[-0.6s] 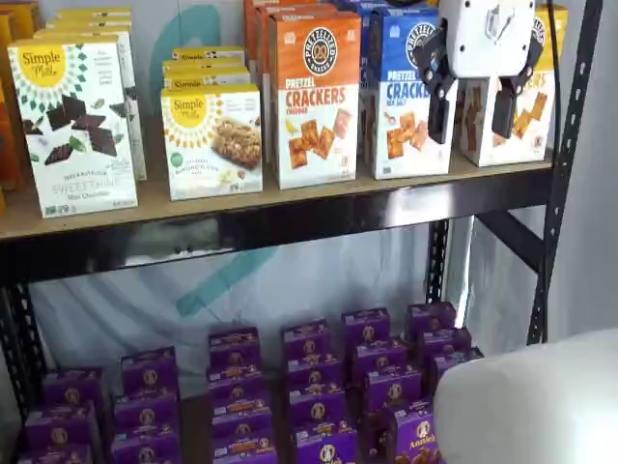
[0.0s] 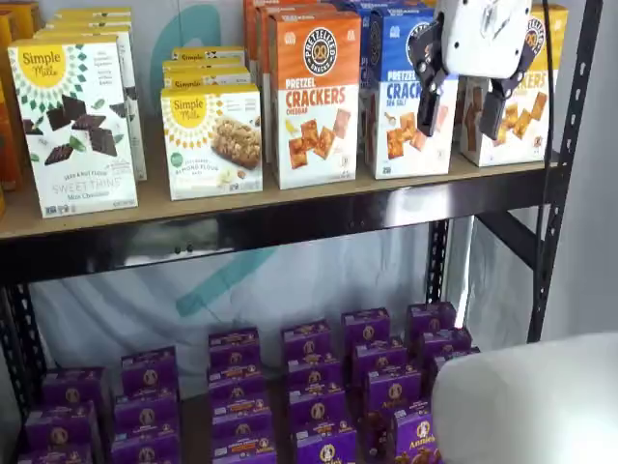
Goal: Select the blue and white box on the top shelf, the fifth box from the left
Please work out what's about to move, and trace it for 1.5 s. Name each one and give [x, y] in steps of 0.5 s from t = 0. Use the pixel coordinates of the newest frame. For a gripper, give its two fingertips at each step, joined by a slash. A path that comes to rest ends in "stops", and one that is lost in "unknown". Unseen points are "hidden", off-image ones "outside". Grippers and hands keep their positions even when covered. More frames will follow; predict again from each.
robot gripper: [426, 134]/[490, 137] [419, 116]/[478, 114] [416, 102]/[474, 102] [413, 88]/[469, 90]

